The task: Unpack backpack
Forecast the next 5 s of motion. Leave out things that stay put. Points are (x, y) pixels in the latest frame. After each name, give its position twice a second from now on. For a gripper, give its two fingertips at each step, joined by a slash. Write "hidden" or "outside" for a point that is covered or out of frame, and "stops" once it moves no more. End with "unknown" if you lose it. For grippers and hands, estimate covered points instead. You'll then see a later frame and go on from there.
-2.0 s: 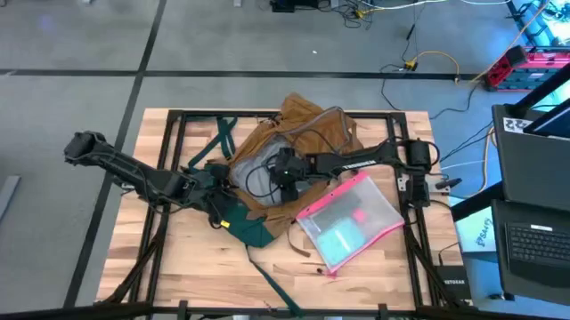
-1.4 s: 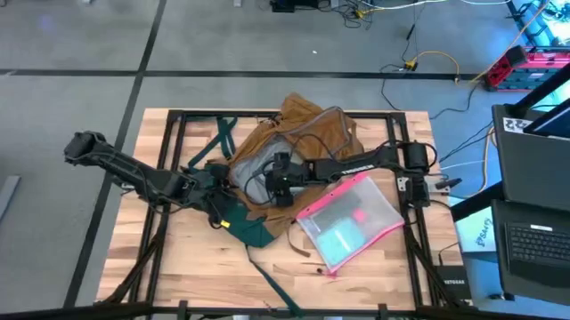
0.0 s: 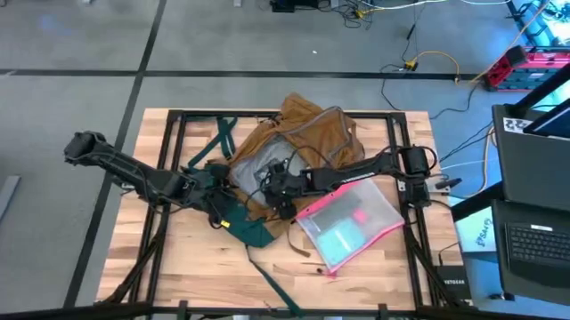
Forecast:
right gripper: (261, 183)/(265, 193) (257, 181)/(261, 191) (254, 180)/(257, 189) (252, 178)/(254, 188) (252, 171)/(255, 181) (258, 163)/(261, 171) (264, 160)/(269, 166) (267, 158)/(272, 163) (268, 157)/(272, 160) (265, 158)/(268, 161) (278, 156)/(278, 160)

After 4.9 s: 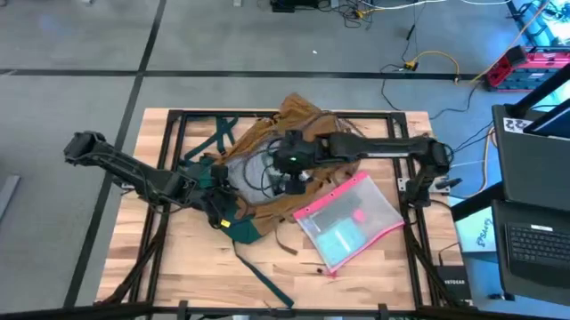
black cable: (270, 174) (288, 178) (316, 225) (315, 231) (321, 235) stops
left gripper: (238, 188)/(236, 192) (238, 188)/(236, 192) (238, 188)/(236, 192) (238, 188)/(236, 192) (239, 188)/(237, 193) (240, 187)/(237, 196) (242, 187)/(238, 198) (252, 183)/(248, 194) (262, 179)/(259, 190) (272, 170)/(269, 184) (279, 164)/(277, 179)
right gripper: (269, 156)/(270, 159) (313, 159)/(313, 162) (328, 195)/(327, 197) (333, 204)/(332, 206) (338, 197)/(337, 202) (344, 185)/(338, 191) (349, 172)/(338, 180) (347, 173)/(336, 181) (344, 173)/(333, 183) (342, 173)/(332, 183) (338, 173)/(329, 181)

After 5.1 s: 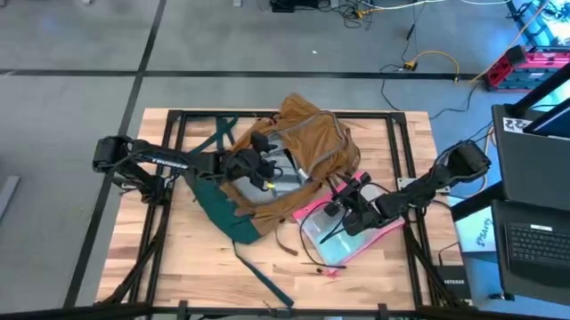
left gripper: (281, 164)/(278, 179) (283, 166)/(280, 180) (278, 168)/(276, 183) (273, 172)/(270, 187) (277, 177)/(273, 190) (286, 175)/(281, 188) (288, 174)/(284, 187) (287, 165)/(286, 177) (281, 153)/(281, 164) (274, 147)/(275, 157) (272, 152)/(272, 162)
right gripper: (338, 173)/(328, 180) (338, 173)/(328, 180) (338, 173)/(328, 180) (338, 173)/(328, 180) (338, 173)/(328, 180) (338, 173)/(328, 180) (337, 174)/(328, 182) (325, 182)/(317, 192) (311, 182)/(305, 193) (306, 177)/(301, 186) (302, 178)/(296, 187)

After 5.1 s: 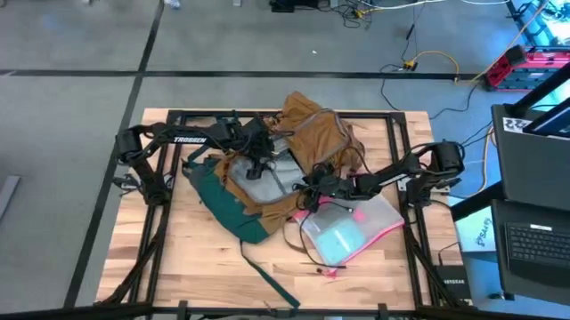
left gripper: (272, 153)/(272, 164) (270, 154)/(268, 164) (270, 155)/(267, 164) (271, 155)/(268, 164) (271, 156)/(268, 165) (274, 162)/(271, 171) (281, 169)/(278, 179) (289, 173)/(285, 183) (293, 176)/(289, 186) (294, 180)/(291, 186) (288, 176)/(287, 181)

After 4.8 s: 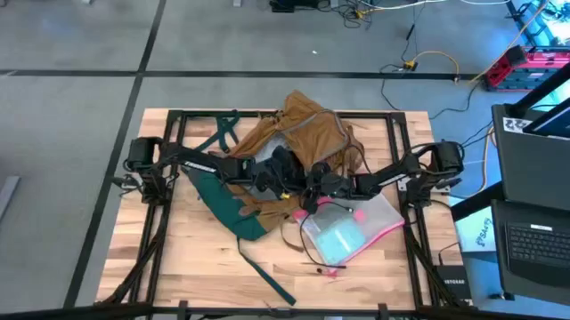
black tablet: (291, 170) (289, 160) (289, 167) (295, 188) (305, 211) (311, 224) (314, 229) (313, 235) stops
left gripper: (294, 181)/(292, 186) (282, 171)/(281, 176) (279, 167)/(278, 171) (289, 180)/(288, 184) (304, 203)/(302, 206) (311, 214)/(309, 218) (311, 208)/(305, 221) (311, 201)/(304, 218) (303, 174)/(299, 193) (283, 174)/(275, 188) (266, 179)/(258, 189)
right gripper: (297, 183)/(296, 189) (299, 185)/(297, 194) (303, 193)/(300, 205) (314, 198)/(309, 211) (329, 198)/(324, 209) (334, 197)/(329, 209) (333, 197)/(327, 208) (333, 197)/(328, 209) (330, 199)/(325, 211) (325, 196)/(319, 208) (322, 195)/(317, 207)

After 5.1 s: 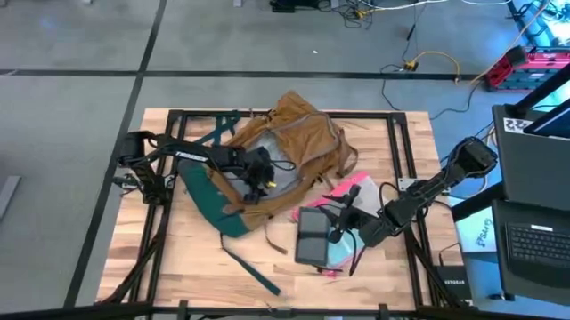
left gripper: (263, 180)/(256, 189) (264, 174)/(259, 185) (281, 160)/(279, 175) (281, 156)/(278, 169) (281, 155)/(278, 167) (284, 156)/(281, 169) (289, 155)/(285, 167) (291, 160)/(286, 172) (290, 163)/(286, 174) stops
right gripper: (322, 196)/(317, 207) (317, 192)/(314, 204) (311, 178)/(308, 188) (297, 171)/(296, 181) (291, 171)/(290, 180) (297, 164)/(296, 169) (298, 163)/(297, 168) (297, 169)/(296, 175) stops

